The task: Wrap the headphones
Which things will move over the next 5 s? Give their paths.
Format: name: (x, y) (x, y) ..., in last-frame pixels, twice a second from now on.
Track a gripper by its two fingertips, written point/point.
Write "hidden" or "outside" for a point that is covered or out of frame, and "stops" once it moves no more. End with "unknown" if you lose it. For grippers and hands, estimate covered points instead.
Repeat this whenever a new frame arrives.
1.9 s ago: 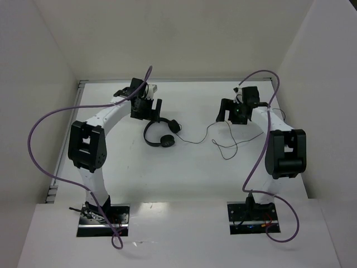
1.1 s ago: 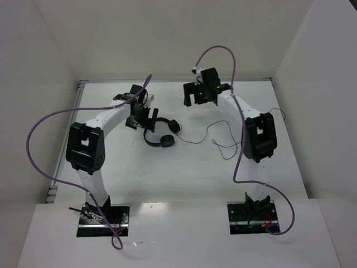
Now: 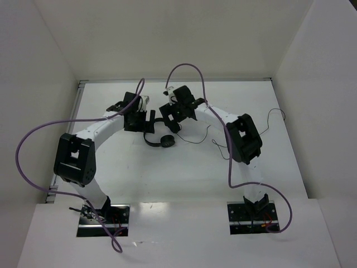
black wired headphones: (163, 132) (163, 132) (163, 132) (162, 132) (162, 132) (167, 135) (169, 137) stops
robot's left gripper: (137, 131)/(154, 132) (139, 127)/(155, 128) (139, 120)/(155, 123) (138, 125)/(154, 128) (138, 127)/(154, 131) (139, 126)/(155, 129) (142, 125)/(157, 128) (144, 127)/(160, 131) (145, 132)/(159, 138) (148, 133)/(157, 136) (155, 135)/(155, 135)
robot's right gripper: (165, 125)/(178, 117) (172, 131)/(178, 127) (174, 134)/(180, 131) (165, 122)/(179, 115) (168, 125)/(178, 120) (174, 128)/(178, 126) (177, 130)/(181, 129) stops

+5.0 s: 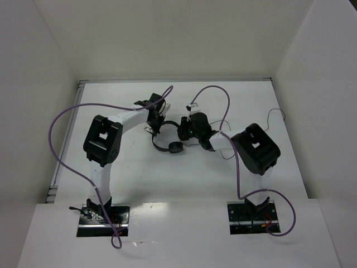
black wired headphones: (170, 137) (171, 133) (170, 121) (168, 108) (167, 93) (172, 94) (174, 109) (168, 132) (162, 138) (156, 114) (152, 85)
robot's left gripper: (155, 135)/(155, 135) (156, 131)/(156, 131) (155, 129)/(155, 129) (149, 105)/(149, 105) (149, 95)/(149, 95) (156, 96)/(156, 96) (169, 108)/(169, 108) (162, 133)/(162, 133) (143, 137)/(143, 137) (133, 113)/(133, 113) (130, 93)/(130, 93)
robot's right gripper: (178, 130)/(182, 129) (179, 128)/(185, 126) (178, 127)/(191, 120) (187, 98)/(206, 91) (192, 114)/(209, 106) (193, 104)/(195, 103) (195, 97)/(195, 97) (191, 87)/(191, 87) (187, 65)/(187, 65) (169, 76)/(169, 76) (169, 101)/(169, 101)

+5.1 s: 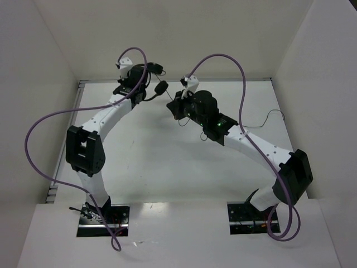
black wired headphones: (152, 82) (164, 66) (161, 68) (159, 94) (157, 129) (154, 132) (153, 97) (159, 71) (145, 51) (150, 88) (155, 123)
robot's left gripper: (130, 89)/(130, 89) (146, 71)/(146, 71) (147, 69)/(147, 69) (147, 94)/(147, 94) (142, 132)/(142, 132) (132, 131)/(132, 131) (133, 102)/(133, 102) (139, 75)/(139, 75) (133, 54)/(133, 54) (133, 82)/(133, 82) (139, 122)/(139, 122)
robot's right gripper: (167, 105)/(167, 105) (174, 130)/(174, 130) (182, 118)/(182, 118) (186, 111)/(186, 111) (191, 79)/(191, 79) (184, 70)/(184, 70) (153, 87)/(153, 87) (162, 114)/(162, 114) (172, 127)/(172, 127) (191, 109)/(191, 109) (185, 63)/(185, 63)

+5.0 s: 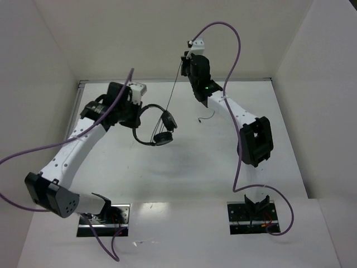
black wired headphones: (156, 125) (153, 120) (159, 90) (163, 62) (155, 69) (151, 81) (150, 95) (154, 129) (159, 126) (156, 105) (151, 71)
robot's left gripper: (140, 124)/(140, 124) (134, 119)/(134, 119) (136, 86)/(136, 86) (147, 64)/(147, 64) (138, 68)/(138, 68) (137, 85)/(137, 85) (139, 97)/(139, 97) (133, 132)/(133, 132) (137, 127)/(137, 127) (134, 108)/(134, 108) (136, 80)/(136, 80)
robot's right gripper: (184, 60)/(184, 60) (179, 62)/(179, 62) (167, 90)/(167, 90) (169, 121)/(169, 121) (173, 118)/(173, 118) (173, 116)/(173, 116) (184, 95)/(184, 95) (188, 50)/(188, 50) (186, 55)/(186, 55) (177, 58)/(177, 58) (157, 98)/(157, 98)

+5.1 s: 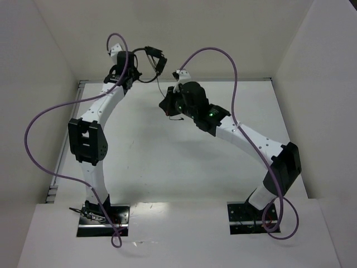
black wired headphones: (150, 64) (150, 54) (144, 56) (147, 85) (147, 87) (146, 85) (146, 87) (150, 105) (163, 123) (154, 119) (152, 113)
robot's left gripper: (135, 73)/(135, 73) (139, 62)/(139, 62) (132, 58)/(132, 58) (136, 88)/(136, 88) (138, 91)/(138, 91) (137, 90)/(137, 90) (137, 90)/(137, 90) (137, 109)/(137, 109) (142, 122)/(142, 122) (132, 117)/(132, 117) (132, 113)/(132, 113)
robot's right gripper: (159, 104)/(159, 104) (164, 123)/(164, 123) (185, 113)/(185, 113) (189, 103)/(189, 103) (188, 98)/(188, 98) (187, 96)/(187, 96) (187, 97)/(187, 97) (184, 84)/(184, 84) (184, 85)/(184, 85) (175, 93)/(175, 93) (153, 120)/(153, 120)

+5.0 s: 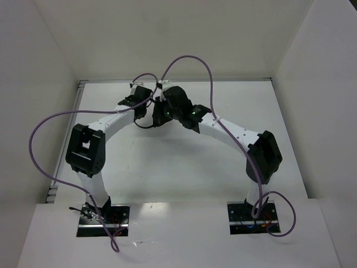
black wired headphones: (152, 113) (159, 109) (162, 118) (162, 126) (160, 129) (163, 129) (163, 128) (161, 127) (162, 129) stops
robot's left gripper: (131, 114)/(131, 114) (145, 112)/(145, 112) (148, 121)/(148, 121) (148, 132)/(148, 132) (144, 134)/(144, 134) (149, 133)/(149, 133) (147, 132)/(147, 132) (144, 130)/(145, 130) (141, 129)/(151, 130) (133, 126)/(151, 127) (127, 135)/(145, 137)
robot's right gripper: (153, 116)/(153, 116) (155, 124)/(155, 124) (169, 136)/(169, 136) (168, 142)/(168, 142) (166, 146)/(166, 146) (167, 147)/(167, 147) (163, 147)/(166, 147) (162, 146)/(168, 146) (163, 149)/(176, 148) (178, 132)/(196, 131) (199, 132)/(219, 132)

